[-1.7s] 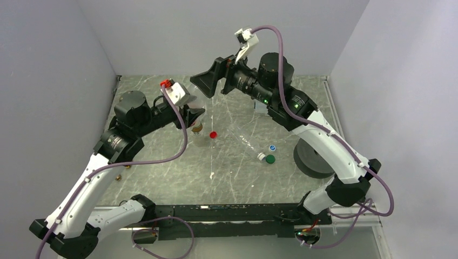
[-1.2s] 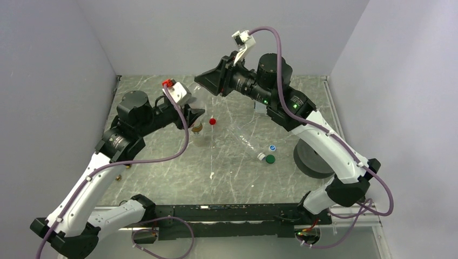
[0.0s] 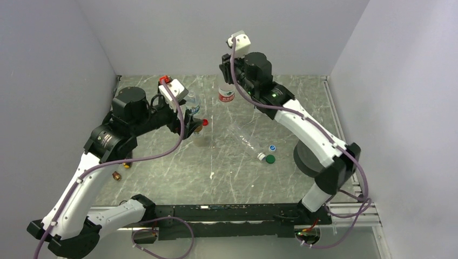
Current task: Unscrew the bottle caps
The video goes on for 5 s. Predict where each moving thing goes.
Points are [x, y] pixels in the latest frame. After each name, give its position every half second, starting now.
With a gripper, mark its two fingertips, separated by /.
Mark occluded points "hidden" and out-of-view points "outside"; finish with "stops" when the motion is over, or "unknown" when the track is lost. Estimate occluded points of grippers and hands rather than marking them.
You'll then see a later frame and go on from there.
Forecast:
clear bottle with red label: [227, 89] [228, 101] [225, 105] stops
clear unlabelled bottle: [245, 142] [245, 142] [245, 142] [245, 142] [245, 142] [245, 142] [245, 142] [244, 143] [241, 144] [229, 131] [217, 123]
white and blue bottle cap: [261, 156] [261, 156] [261, 156] [261, 156] [261, 156] [261, 156] [261, 156] [258, 158] [251, 161] [243, 147] [235, 139]
robot's left gripper: [186, 102]/[203, 121] [184, 104]/[201, 123] [185, 105]/[202, 123] [185, 105]/[202, 123] [185, 106]/[201, 124] [185, 106]/[201, 124] [189, 108]/[205, 126] [192, 112]/[206, 130] [194, 113]/[206, 133] [198, 127]/[198, 155] [201, 128]/[195, 147]
robot's right gripper: [222, 65]/[228, 63] [221, 80]/[226, 78] [219, 84]/[224, 82] [215, 88]/[229, 82] [214, 86]/[233, 79] [228, 86]/[249, 80] [242, 135]/[261, 131] [238, 144]/[256, 141] [237, 151]/[248, 148] [226, 135]/[235, 130] [206, 133]/[214, 126]

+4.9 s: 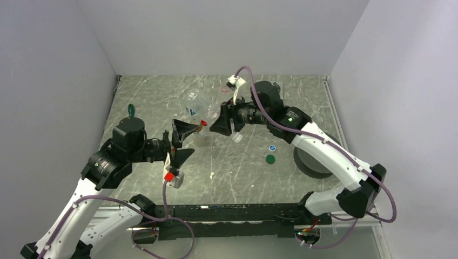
clear unlabelled bottle: [220, 121] [207, 129] [199, 134] [198, 132] [197, 126] [197, 117] [196, 109] [196, 108] [195, 109] stops
white and blue bottle cap: [237, 137] [228, 144] [223, 147] [224, 145] [226, 142] hidden hidden hidden [205, 77] [207, 87] [210, 91]
robot's left gripper: [200, 127]/[195, 150] [201, 120]/[195, 137] [200, 119]/[193, 137] [200, 122]/[194, 136] [198, 116]/[198, 131] [197, 106]/[206, 121] [195, 101]/[206, 114] [194, 100]/[205, 113] [199, 104]/[208, 118] [209, 119]/[214, 134] [201, 105]/[209, 119]
robot's right gripper: [211, 128]/[219, 121] [200, 141]/[208, 133] [195, 145]/[203, 136] [194, 145]/[204, 134] [202, 132]/[218, 114] [214, 94]/[235, 83] [210, 81]/[226, 78] [210, 77]/[216, 76] [198, 80]/[202, 76] [195, 99]/[196, 91] [199, 89]/[216, 73]

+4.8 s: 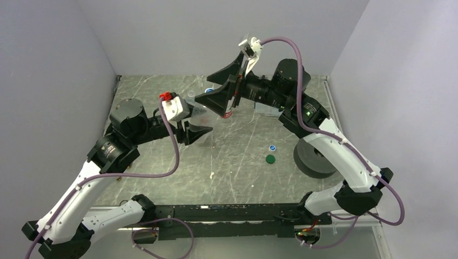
clear unlabelled bottle: [199, 116] [194, 107] [194, 106] [197, 112] [201, 125] [199, 121] [195, 111] [194, 108] [198, 119] [202, 128] [196, 113]
white and blue bottle cap: [210, 91] hidden hidden hidden [215, 105] hidden hidden hidden hidden [216, 107] [210, 93]
robot's left gripper: [207, 113]/[213, 128] [196, 99]/[205, 112] [194, 99]/[204, 111] [201, 106]/[209, 120] [211, 124]/[214, 140] [203, 109]/[210, 123] [194, 101]/[204, 113] [193, 100]/[203, 112] [205, 111]/[212, 125] [213, 128]/[214, 144] [202, 108]/[209, 122]
robot's right gripper: [196, 97]/[207, 77] [198, 81]/[216, 71] [195, 79]/[202, 76] [194, 87]/[199, 81] [197, 113]/[196, 104] [202, 91]/[217, 73] [200, 82]/[215, 74] [199, 79]/[205, 76] [203, 92]/[206, 85] [209, 114]/[206, 98] [204, 88]/[219, 75]

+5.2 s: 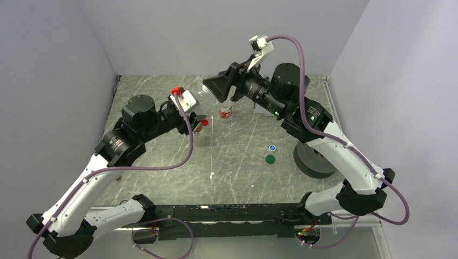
clear unlabelled bottle: [194, 107] [193, 104] [194, 104] [195, 105] [200, 114] [203, 125] [200, 116] [198, 111] [199, 114] [203, 128] [202, 123]
white and blue bottle cap: [207, 87] [205, 86] [205, 83] [206, 82] [213, 89] [218, 103] [208, 93] hidden hidden [216, 106] hidden
robot's left gripper: [197, 103]/[206, 115] [195, 101]/[205, 113] [195, 100]/[204, 112] [195, 100]/[204, 112] [205, 109]/[212, 123] [213, 126]/[215, 141] [203, 113]/[210, 126] [196, 107]/[205, 119] [201, 111]/[209, 123] [214, 130]/[215, 146] [209, 119]/[213, 134]
robot's right gripper: [204, 80]/[218, 73] [201, 77]/[215, 73] [200, 79]/[213, 74] [202, 80]/[208, 77] [205, 89]/[210, 84] [211, 111]/[212, 96] [208, 82]/[225, 70] [202, 86]/[211, 82] [202, 90]/[208, 86] [209, 115]/[209, 107] [206, 96]/[220, 77]

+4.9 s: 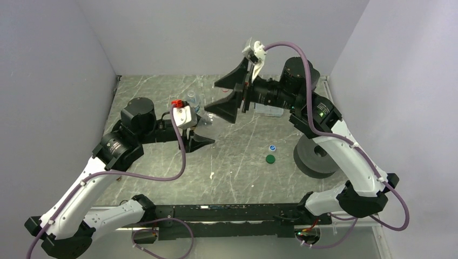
clear unlabelled bottle: [203, 127] [198, 108] [197, 108] [201, 116] [203, 128] [203, 122] [200, 111] [199, 111] [203, 119] [206, 136] [206, 136]
white and blue bottle cap: hidden [210, 89] [208, 88] [214, 92] [218, 107] [220, 102] [213, 89] [210, 89] hidden hidden hidden
robot's left gripper: [212, 125]/[214, 140] [198, 105]/[207, 117] [196, 104]/[205, 116] [209, 117]/[214, 131] [214, 129]/[215, 144] [211, 123]/[215, 138] [201, 108]/[209, 120] [200, 106]/[209, 118] [209, 119]/[214, 133] [213, 136]/[214, 151] [213, 136]/[214, 151]
robot's right gripper: [205, 107]/[215, 84] [207, 80]/[225, 72] [205, 82]/[210, 79] [208, 98]/[211, 92] [213, 113]/[212, 105] [213, 111]/[218, 88] [201, 85]/[218, 74] [207, 81]/[212, 79] [211, 95]/[214, 89] [231, 90]/[235, 85] [256, 148]/[261, 148]

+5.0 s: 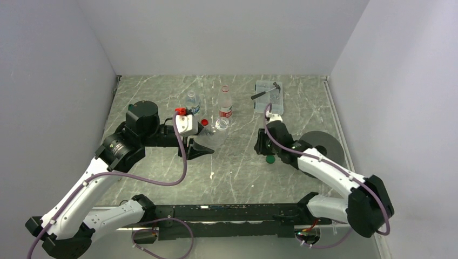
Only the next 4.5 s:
clear unlabelled bottle: [206, 136] [206, 135] [205, 134] [205, 125] [206, 123] [214, 127] [225, 131] stops
robot's left gripper: [213, 136]/[214, 151] [213, 136]/[214, 151] [212, 134]/[213, 148] [210, 125]/[214, 138] [211, 125]/[216, 138] [208, 120]/[217, 142] [175, 110]/[191, 123] [160, 113]/[178, 122] [155, 115]/[173, 122] [155, 116]/[173, 123]
robot's right gripper: [256, 147]/[261, 147] [252, 149]/[257, 149] [244, 149]/[260, 149] [239, 109]/[254, 95] [215, 116]/[223, 101] [214, 108]/[218, 103] [226, 121]/[232, 118] [222, 116]/[228, 113] [219, 118]/[232, 113] [222, 114]/[242, 106]

